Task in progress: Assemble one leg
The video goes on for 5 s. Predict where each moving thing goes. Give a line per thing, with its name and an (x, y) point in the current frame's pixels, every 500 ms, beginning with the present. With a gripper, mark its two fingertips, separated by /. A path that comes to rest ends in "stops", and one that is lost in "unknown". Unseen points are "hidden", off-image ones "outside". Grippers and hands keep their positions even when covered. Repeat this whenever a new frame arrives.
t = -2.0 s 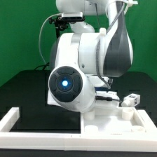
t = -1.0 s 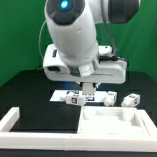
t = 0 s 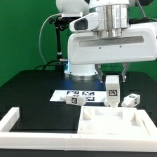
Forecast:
white table leg with tags: (113, 91) (128, 99) (131, 104) (137, 109) (139, 114) (140, 116) stops
gripper: (107, 81)/(119, 81) (121, 88)/(133, 87) (124, 92)/(136, 92) (131, 98)/(143, 98) (133, 102)/(145, 102) (133, 105)/(145, 105) (125, 106)/(150, 106) (122, 106)/(150, 106) (127, 109)/(152, 109) (133, 109)/(146, 110) (134, 107)/(145, 111)

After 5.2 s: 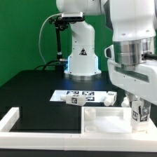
gripper: (135, 109)/(144, 112) (135, 108)/(143, 113) (133, 108)/outside (127, 112)/(155, 111) (134, 112)/(148, 112) (135, 111)/(144, 114) (136, 111)/(142, 115) (129, 110)/(156, 113) (131, 112)/outside (135, 112)/(149, 111) (135, 111)/(146, 113)

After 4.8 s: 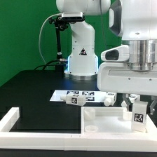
gripper: (134, 111)/(147, 112) (138, 111)/(145, 114) (131, 110)/(149, 115) (123, 111)/(151, 111) (126, 117)/(149, 112) (132, 116)/(144, 114) (135, 114)/(146, 116) (140, 113)/(146, 117) (127, 113)/(149, 119) (122, 115)/(150, 116) (129, 113)/(145, 112)

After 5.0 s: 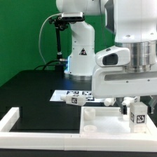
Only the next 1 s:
white table leg with tags: (138, 119) (136, 119) (130, 118)
white square tabletop: (112, 122) (111, 122) (108, 120)
gripper: (129, 113)/(145, 112) (131, 113)/(143, 113) (125, 112)/(136, 114)

